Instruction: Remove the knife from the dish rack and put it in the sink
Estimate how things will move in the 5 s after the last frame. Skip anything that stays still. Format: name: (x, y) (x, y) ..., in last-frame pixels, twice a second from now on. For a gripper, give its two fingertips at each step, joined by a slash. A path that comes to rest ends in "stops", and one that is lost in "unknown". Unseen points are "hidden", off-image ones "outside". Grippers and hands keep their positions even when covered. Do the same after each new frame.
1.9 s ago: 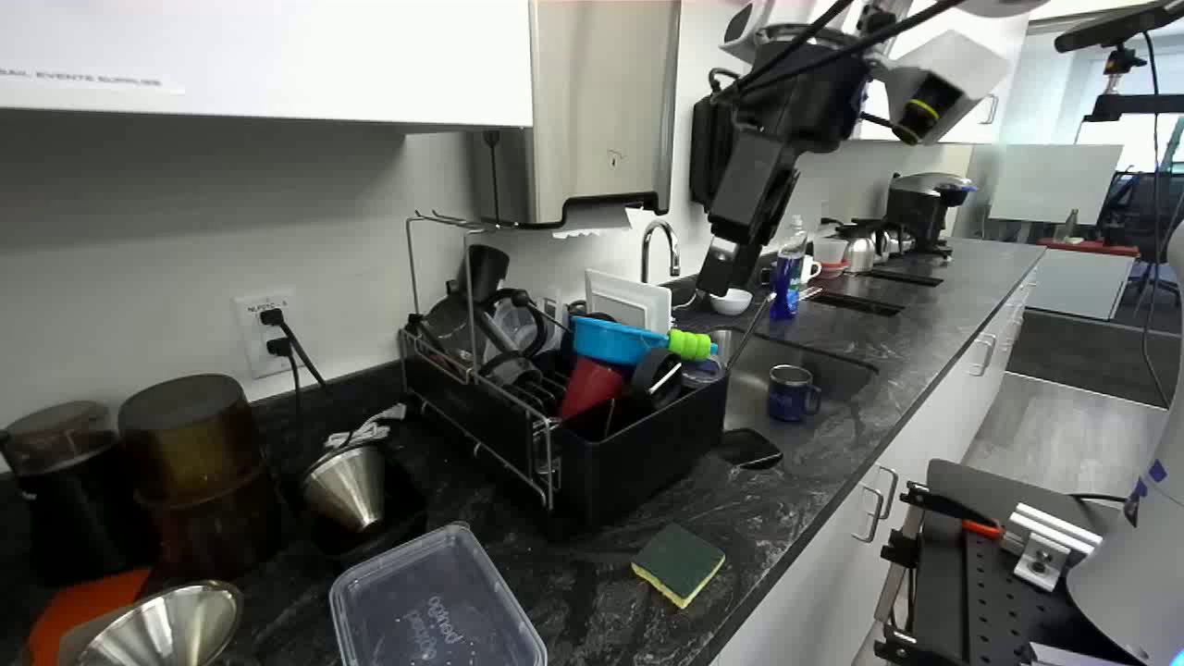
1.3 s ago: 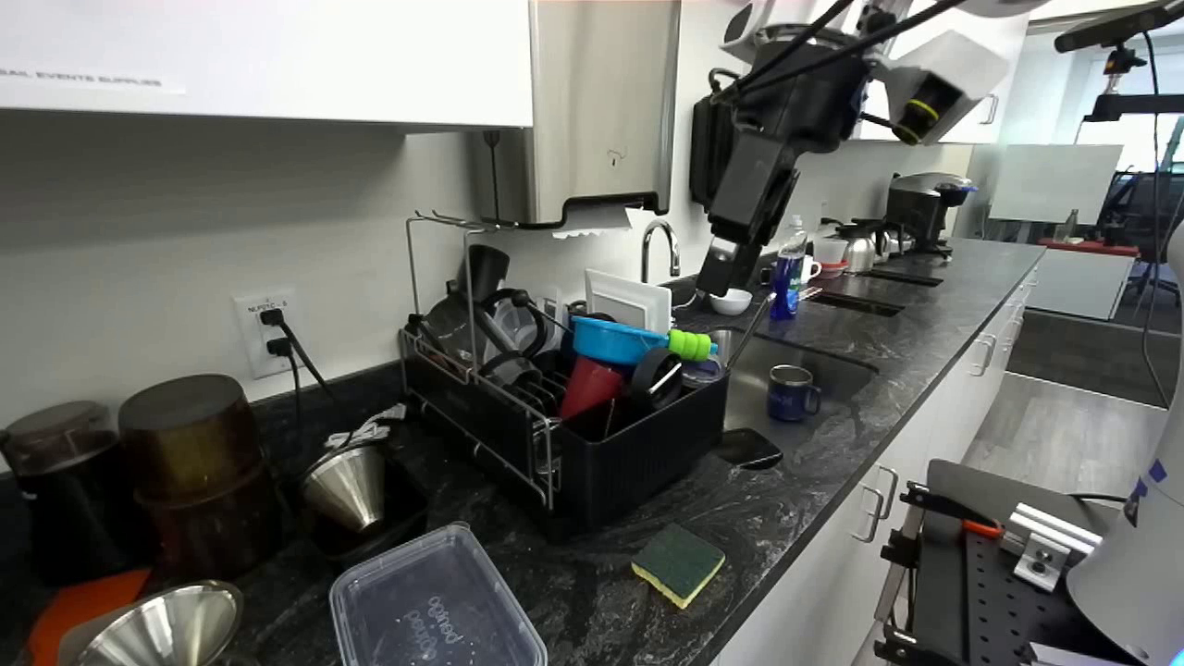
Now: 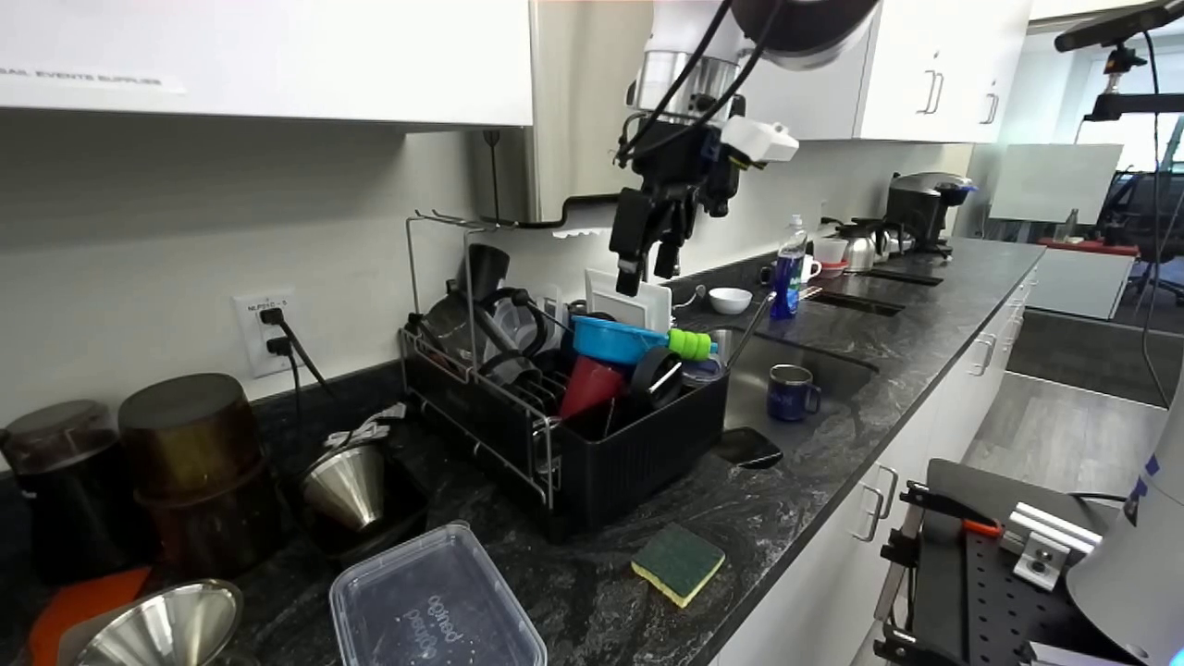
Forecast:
gripper: (659, 278)/(628, 296) (655, 261)/(624, 282) (673, 244)/(644, 268) (712, 237)/(702, 259) (771, 243)/(807, 251) (802, 300)/(873, 302) (772, 325)/(855, 330) (738, 330)/(818, 344) (703, 320)/(775, 344) (695, 299)/(762, 321) (697, 289)/(762, 311)

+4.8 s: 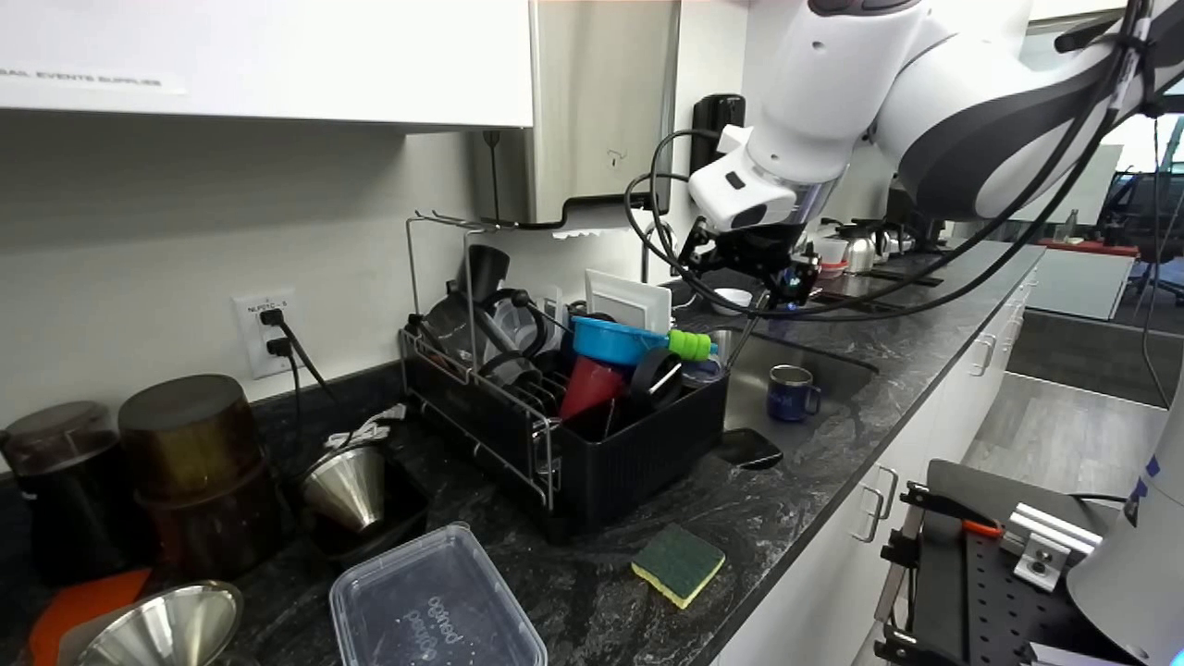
metal knife: (740, 346) (737, 346) (734, 346) (727, 334) (719, 322) (713, 307) (714, 280) (701, 255) (700, 249) (703, 246) (725, 254)
blue plastic bowl: (620, 342) (620, 342) (620, 342) (613, 341) (607, 340) (601, 339) stops
lime green sponge brush: (688, 344) (688, 344) (688, 344) (683, 343) (678, 343) (673, 342) stops
gripper: (694, 291)/(760, 313) (702, 290)/(768, 310) (719, 302)/(759, 314) (738, 309)/(747, 312) (729, 297)/(738, 301) (722, 266)/(731, 269) (726, 234)/(735, 238) (713, 210)/(721, 214) (708, 200)/(716, 203) (720, 181)/(728, 185) (745, 193)/(751, 197)

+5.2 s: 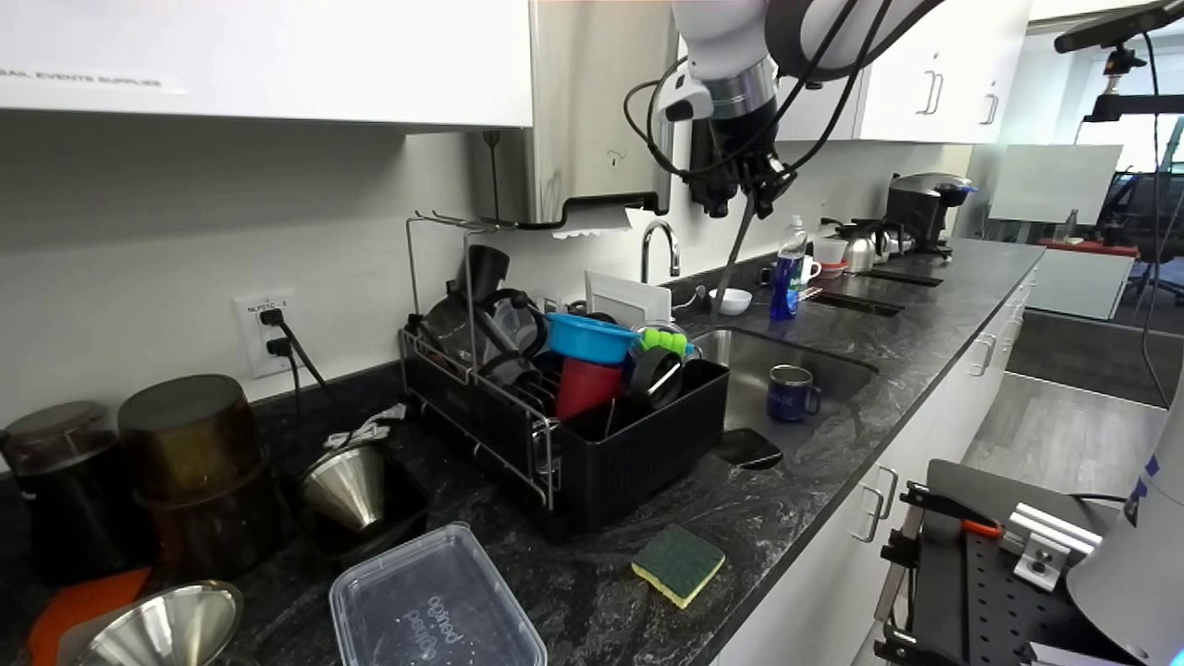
metal knife: (734, 257) (740, 269) (742, 289) (744, 309) (744, 320) (753, 330) (757, 342) (756, 354) (753, 360) (750, 351) (748, 346)
gripper: (755, 209)/(761, 213) (770, 225)/(773, 229) (774, 243)/(776, 247) (775, 271)/(776, 275) (778, 284)/(779, 288) (780, 300)/(780, 303) (787, 308)/(786, 311) (791, 326)/(791, 328) (786, 334)/(787, 336) (779, 323)/(780, 325) (780, 319)/(782, 321)

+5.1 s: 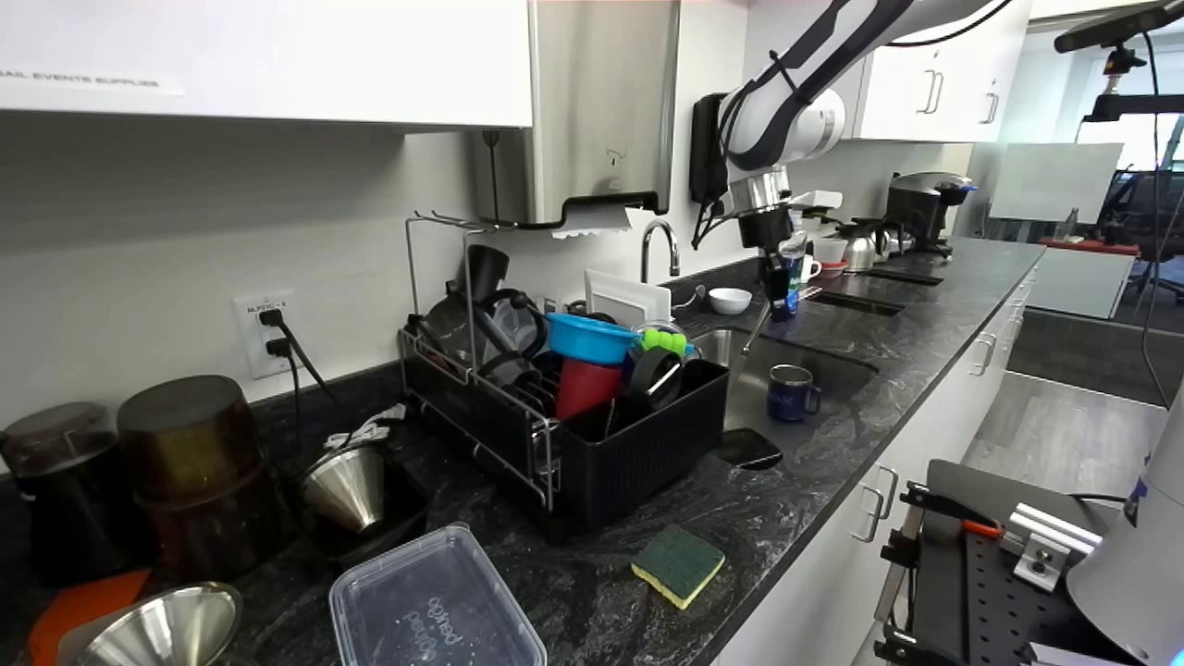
metal knife: (747, 346) (747, 346) (752, 352) (767, 382) (768, 401) (755, 404) (754, 408) (752, 412) (747, 415) stops
gripper: (779, 319)/(780, 320) (778, 319)/(780, 320) (779, 320)/(781, 321) (808, 352)/(809, 353) (798, 367)/(799, 368) (789, 379)/(791, 381) (796, 390)/(798, 392) (795, 398)/(797, 400) (793, 412)/(795, 414) stops

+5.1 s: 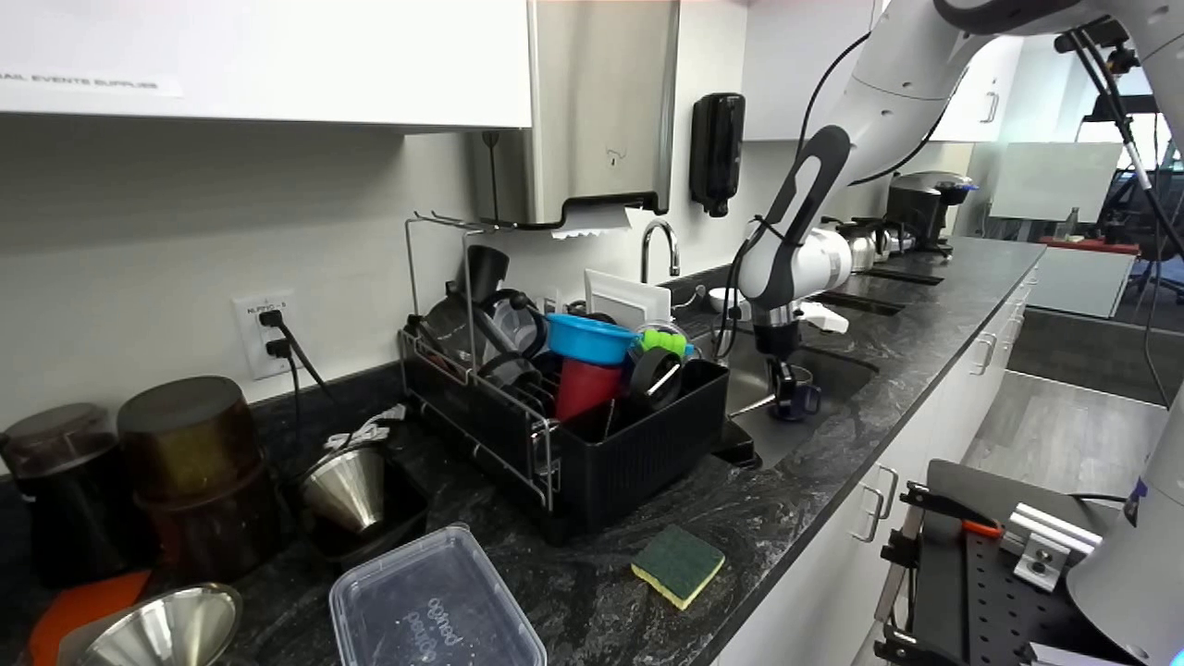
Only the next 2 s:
gripper: (782, 412)/(784, 414) (776, 413)/(778, 416) (772, 412)/(777, 422) (768, 397)/(777, 417) (768, 364)/(762, 387)

